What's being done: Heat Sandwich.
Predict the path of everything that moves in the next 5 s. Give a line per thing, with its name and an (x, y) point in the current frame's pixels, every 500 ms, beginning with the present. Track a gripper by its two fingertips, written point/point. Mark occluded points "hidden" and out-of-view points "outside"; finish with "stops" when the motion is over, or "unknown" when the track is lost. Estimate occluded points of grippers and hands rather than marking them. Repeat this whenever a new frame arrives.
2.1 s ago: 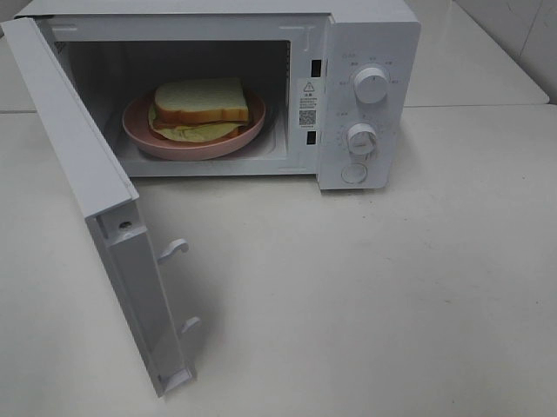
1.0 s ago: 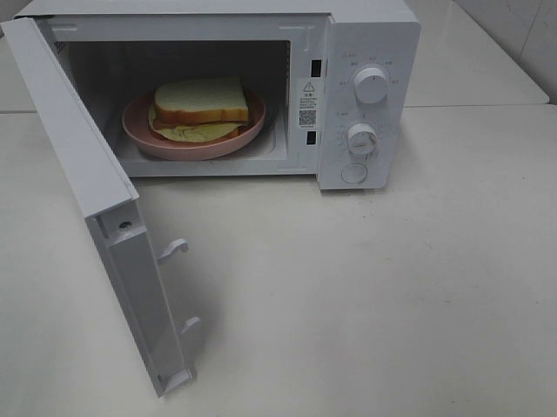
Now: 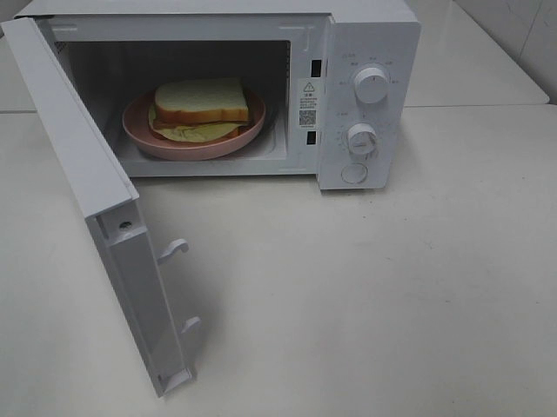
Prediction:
white microwave door: (94, 198) (94, 198) (94, 198) (94, 198) (94, 198) (94, 198) (94, 198) (94, 198) (107, 190) (133, 171) (174, 139)
left gripper: outside outside outside outside outside outside outside outside outside (80, 119)/(87, 124) (145, 93)/(153, 97)

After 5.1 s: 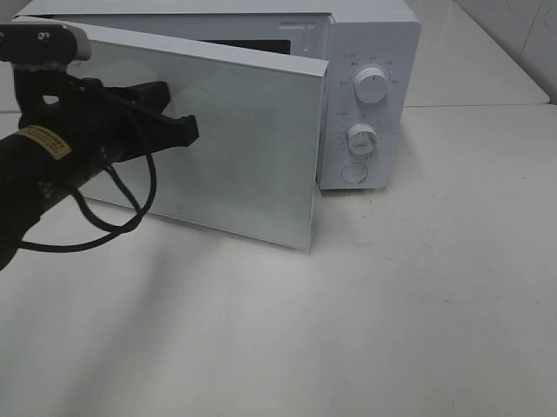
white microwave door: (183, 132) (182, 114) (181, 108) stops
left gripper: (158, 88)/(166, 91) (212, 73)/(221, 76) (249, 71)/(258, 72) (265, 70)/(274, 72) (233, 75)/(242, 77) (208, 109)/(217, 112) (179, 162)/(190, 168) (148, 218)/(161, 226) (92, 244)/(107, 252) outside outside

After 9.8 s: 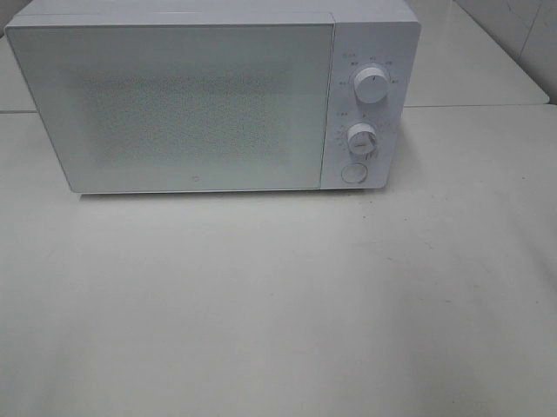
right gripper: outside (535, 62)/(555, 60) (517, 96)/(555, 96) (455, 131)/(506, 133) (404, 160)/(460, 161) (379, 168)/(437, 168) (373, 162)/(430, 162) (360, 151)/(414, 151) (347, 139)/(398, 140) (339, 136)/(389, 137) (334, 139)/(386, 139)

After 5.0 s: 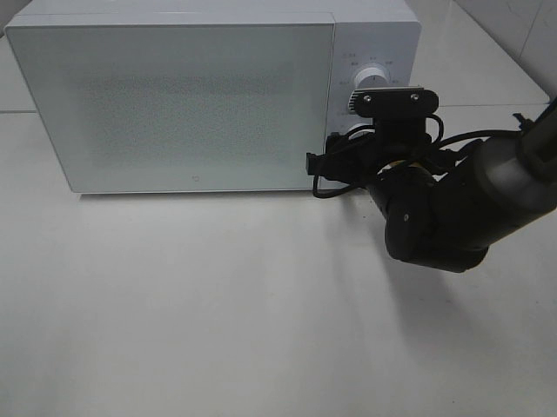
right gripper: (334, 139)/(386, 139) (344, 140)/(377, 140) (348, 139)/(375, 142) (349, 135)/(373, 145) (352, 130)/(370, 149) (357, 127)/(366, 152) (361, 125)/(361, 153) (363, 125)/(360, 153) (372, 117)/(366, 156) (385, 103)/(376, 160) (394, 91)/(384, 153)

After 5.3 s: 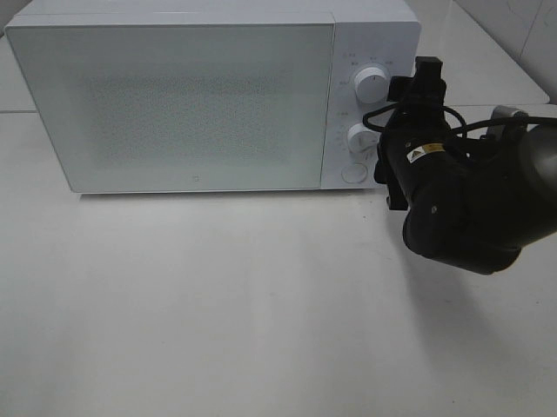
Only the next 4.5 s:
right gripper: (398, 83)/(388, 148) (391, 130)/(418, 175) (356, 167)/(373, 178) (382, 176)/(397, 168) (461, 160)/(482, 148) (508, 151)/(533, 136) outside outside outside outside

